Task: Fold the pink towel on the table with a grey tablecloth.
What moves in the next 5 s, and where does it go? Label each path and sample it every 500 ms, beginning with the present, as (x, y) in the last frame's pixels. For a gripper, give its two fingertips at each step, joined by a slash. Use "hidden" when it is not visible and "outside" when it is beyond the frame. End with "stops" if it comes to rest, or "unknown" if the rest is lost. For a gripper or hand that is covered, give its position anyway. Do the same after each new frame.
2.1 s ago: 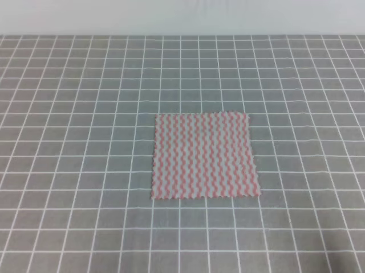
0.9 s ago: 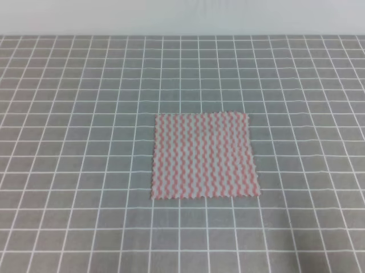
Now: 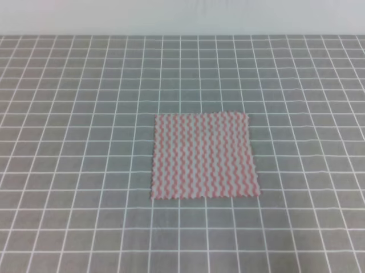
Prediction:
pink zigzag towel: (204, 156) (204, 156) (204, 156) (204, 156) (204, 156) (204, 156) (204, 156) (200, 152) (196, 148) stops
left gripper: outside outside (41, 152)/(43, 164) (80, 156)/(84, 164) (119, 159)/(125, 163) (116, 160)/(123, 164) (114, 161)/(121, 164) (147, 177)/(159, 179) (156, 186)/(177, 192) (158, 187)/(180, 194) (158, 188)/(177, 196)
right gripper: outside outside (319, 144)/(319, 134) (283, 165)/(291, 158) (246, 186)/(263, 182) (248, 189)/(264, 185) (250, 192)/(265, 189) (248, 164)/(252, 162) (243, 137)/(247, 135) (248, 133)/(252, 132) (245, 132)/(249, 130)

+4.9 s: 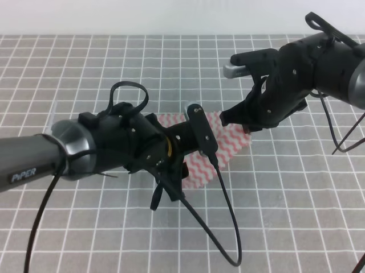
pink zigzag towel: (196, 149) (196, 149) (196, 148) (196, 148) (196, 148) (196, 148) (198, 143) (202, 134) (202, 133) stops
left gripper: (158, 188)/(177, 196) (158, 190)/(179, 196) (159, 192)/(182, 197) (160, 193)/(178, 197) (160, 194)/(173, 197) (161, 195)/(168, 197) (163, 171)/(168, 173) (163, 136)/(168, 138) (163, 127)/(167, 129) (163, 121)/(168, 122) (164, 114)/(169, 116)
right gripper: (245, 132)/(249, 130) (244, 133)/(248, 131) (244, 134)/(248, 132) (243, 134)/(247, 132) (243, 134)/(247, 132) (242, 134)/(246, 132) (244, 133)/(248, 132) (243, 131)/(247, 129) (240, 127)/(244, 126) stops

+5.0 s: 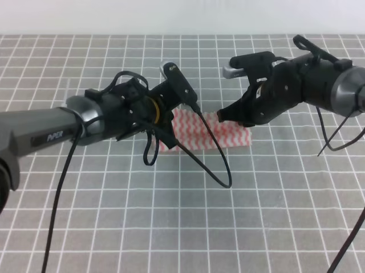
pink zigzag towel: (202, 130) (202, 128) (202, 128) (202, 128) (201, 129) (201, 129) (201, 129) (194, 129) (189, 129) (182, 130) (179, 130)
left gripper: (164, 114)/(169, 116) (165, 107)/(169, 109) (163, 108)/(169, 111) (150, 112)/(161, 117) (160, 94)/(177, 101) (159, 130)/(164, 133) (159, 130)/(164, 133) (159, 130)/(164, 133) (149, 108)/(154, 110) (125, 67)/(129, 69) (115, 63)/(120, 65)
right gripper: (240, 125)/(244, 123) (241, 120)/(245, 119) (240, 123)/(245, 122) (246, 114)/(258, 111) (240, 130)/(251, 121) (237, 133)/(251, 124) (238, 134)/(247, 126) (227, 125)/(232, 120) (216, 118)/(219, 115) (190, 116)/(193, 113) (173, 125)/(176, 121)

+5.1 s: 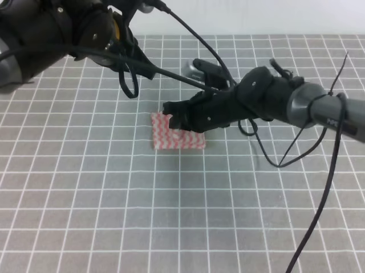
pink zigzag towel: (179, 130) (169, 133) stops
left gripper: (114, 64)/(119, 66) (114, 64)/(119, 66) (114, 64)/(119, 66) (101, 51)/(106, 53) (87, 37)/(93, 40) (64, 60)/(67, 64) (45, 73)/(48, 77) (26, 85)/(28, 90) (13, 96)/(15, 101) (20, 98)/(23, 103) (22, 99)/(25, 105)
right gripper: (171, 127)/(173, 123) (153, 131)/(155, 127) (147, 134)/(151, 122) (171, 123)/(173, 111) (195, 111)/(195, 99) (242, 80)/(242, 67) (278, 92)/(280, 79) (314, 105)/(318, 91) (338, 120)/(343, 106) outside outside

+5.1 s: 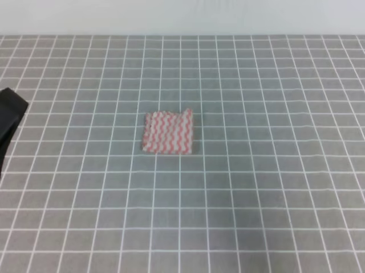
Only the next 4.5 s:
left gripper: (22, 100)/(26, 105) (23, 101)/(27, 107) (24, 103)/(28, 108) (25, 104)/(29, 109) (21, 130)/(27, 136) (17, 156)/(25, 163) outside outside outside outside

